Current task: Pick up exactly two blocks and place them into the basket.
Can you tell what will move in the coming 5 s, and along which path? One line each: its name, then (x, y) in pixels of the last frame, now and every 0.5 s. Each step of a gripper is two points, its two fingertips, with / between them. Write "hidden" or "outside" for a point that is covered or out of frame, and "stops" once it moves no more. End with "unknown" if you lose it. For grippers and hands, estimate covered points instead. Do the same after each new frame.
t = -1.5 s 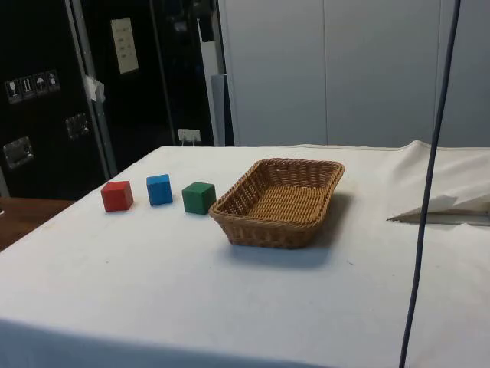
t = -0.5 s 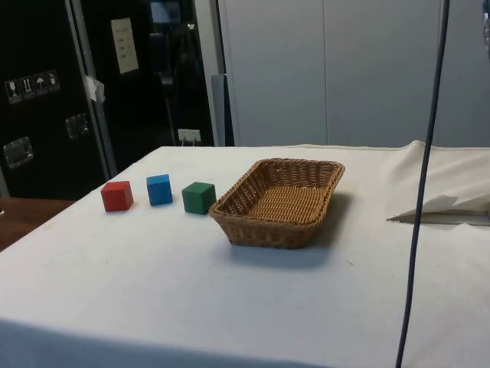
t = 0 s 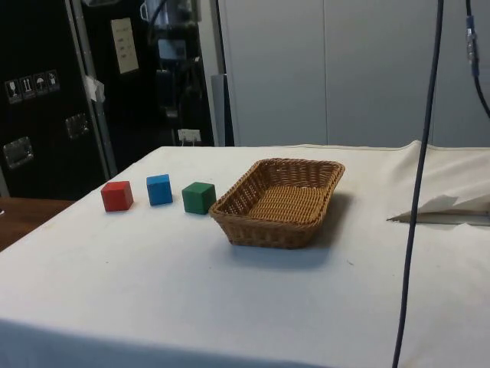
green block: (199, 198) (199, 198) (199, 198) (199, 198) (199, 198) (199, 198) (200, 197) (204, 176) (207, 150) (227, 136) (250, 134)
robot gripper: (172, 116)/(191, 103) (176, 140)/(196, 125) (181, 165)/(200, 148) (185, 181)/(204, 163) (188, 195)/(207, 176) (189, 205)/(204, 187) (190, 205)/(202, 189) (194, 182)/(206, 167) (196, 155)/(209, 142) (216, 140)/(228, 128) (240, 139)/(251, 127)

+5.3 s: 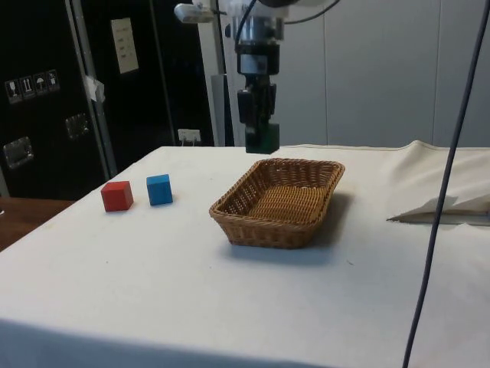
green block: (263, 139) (275, 161) (285, 181) (284, 187) stops
robot gripper: (254, 143)/(263, 131) (266, 167)/(276, 153) (276, 189)/(286, 172) (274, 189)/(289, 170) (263, 173)/(278, 158) (245, 155)/(260, 144) (222, 147)/(238, 136) (199, 148)/(216, 136) (178, 148)/(195, 136) (166, 151)/(184, 136) (165, 153)/(181, 138)

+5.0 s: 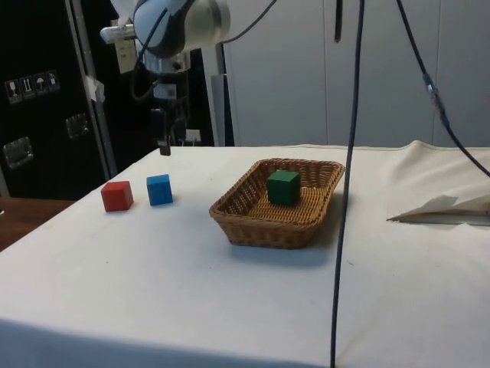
blue block: (159, 189) (159, 189) (159, 189) (158, 189) (158, 190) (159, 190) (159, 190) (159, 190) (159, 188) (159, 172) (172, 153)
robot gripper: (165, 153)/(181, 138) (152, 165)/(171, 150) (147, 178)/(166, 163) (144, 182)/(164, 170) (142, 184)/(163, 174) (141, 180)/(162, 170) (143, 188)/(161, 176) (145, 196)/(161, 182) (144, 184)/(159, 173) (143, 165)/(158, 156) (156, 146)/(170, 138)

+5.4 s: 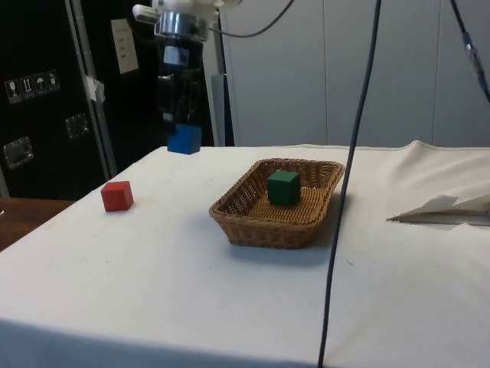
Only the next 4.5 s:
blue block: (185, 139) (202, 127) (219, 116) (234, 123) (252, 151) (273, 178) (278, 197) (273, 206) stops
robot gripper: (169, 131)/(182, 124) (188, 120)/(199, 113) (205, 107)/(215, 102) (218, 114)/(228, 108) (238, 145)/(246, 135) (260, 173)/(267, 161) (267, 186)/(275, 172) (265, 177)/(274, 164) (262, 157)/(270, 150) (260, 153)/(269, 145)

